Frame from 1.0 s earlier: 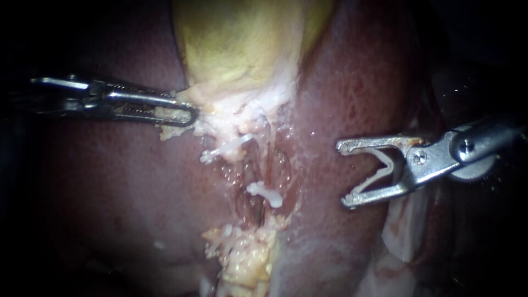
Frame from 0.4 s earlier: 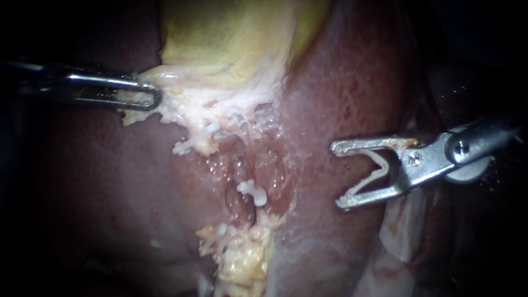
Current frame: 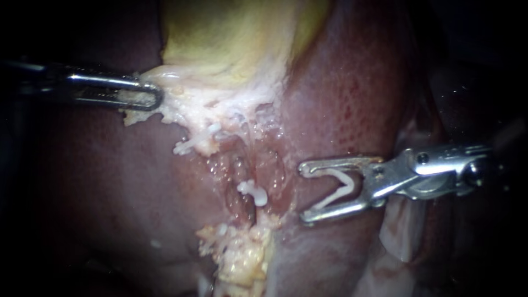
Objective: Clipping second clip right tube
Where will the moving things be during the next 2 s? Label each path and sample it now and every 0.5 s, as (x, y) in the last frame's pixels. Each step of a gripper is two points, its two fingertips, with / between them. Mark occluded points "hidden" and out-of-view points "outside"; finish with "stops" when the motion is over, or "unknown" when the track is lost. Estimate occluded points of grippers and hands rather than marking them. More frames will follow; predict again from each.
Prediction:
white V-shaped surgical clip: (330, 189) (296, 179) (262, 180) (258, 189) (258, 194)
right gripper: (299, 168)/(302, 219) (271, 163)/(271, 205) (238, 163)/(232, 205) (234, 173)/(231, 215) (231, 181)/(231, 218)

